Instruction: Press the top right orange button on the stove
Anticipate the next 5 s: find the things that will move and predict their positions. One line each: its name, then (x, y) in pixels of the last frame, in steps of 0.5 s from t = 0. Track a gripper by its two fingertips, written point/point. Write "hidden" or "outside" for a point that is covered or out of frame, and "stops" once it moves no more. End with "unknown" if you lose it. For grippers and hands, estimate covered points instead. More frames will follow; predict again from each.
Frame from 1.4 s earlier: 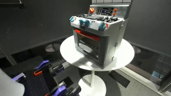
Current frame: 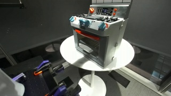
black robot gripper: outside outside outside (110, 5)/(122, 4) (111, 7)/(123, 6) (113, 8)/(124, 7) (114, 9)/(125, 8) (114, 10)/(125, 9) (115, 10)/(126, 9) (115, 10)/(126, 9) (112, 8)/(123, 7)

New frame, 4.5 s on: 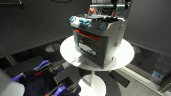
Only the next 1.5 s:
black robot gripper: (115, 10)/(126, 9) (112, 8)/(124, 7) (108, 6)/(120, 3) (104, 5)/(115, 2)

